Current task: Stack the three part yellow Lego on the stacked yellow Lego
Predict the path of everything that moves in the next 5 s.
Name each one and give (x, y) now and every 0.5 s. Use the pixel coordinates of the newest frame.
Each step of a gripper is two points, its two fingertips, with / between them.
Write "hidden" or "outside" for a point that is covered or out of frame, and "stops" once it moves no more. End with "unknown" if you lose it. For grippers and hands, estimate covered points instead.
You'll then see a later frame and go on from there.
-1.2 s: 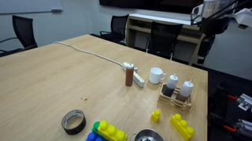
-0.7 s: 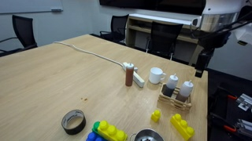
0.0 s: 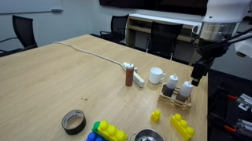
three-stud yellow Lego block: (182, 127) (182, 127) (182, 127) (182, 127) (182, 127) (182, 127) (182, 127) (183, 124) (172, 114) (161, 104) (149, 94)
gripper: (202, 75)/(195, 85) (193, 93)/(184, 101) (190, 99)/(180, 107) (190, 104)/(180, 112) (194, 118)/(183, 127) (189, 120)/(179, 129) (185, 121)/(178, 127) (182, 120)/(179, 124) (175, 111)/(171, 114) (163, 98)/(159, 102) (148, 88)/(144, 93)

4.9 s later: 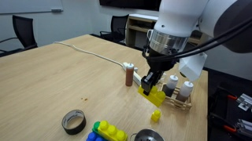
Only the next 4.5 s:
three-stud yellow Lego block: (152, 95) (138, 91) (128, 98) (122, 106) (119, 112) (116, 118) (116, 122) (117, 124) (115, 128) (113, 132)
gripper: (150, 89)/(146, 94) (136, 83)/(131, 88) (126, 92)/(120, 98) (121, 100)/(116, 107) (119, 109)/(113, 116) (114, 110)/(108, 116) (116, 117)/(110, 125) (116, 119)/(109, 127) (114, 117)/(107, 124) (113, 122)/(105, 130)

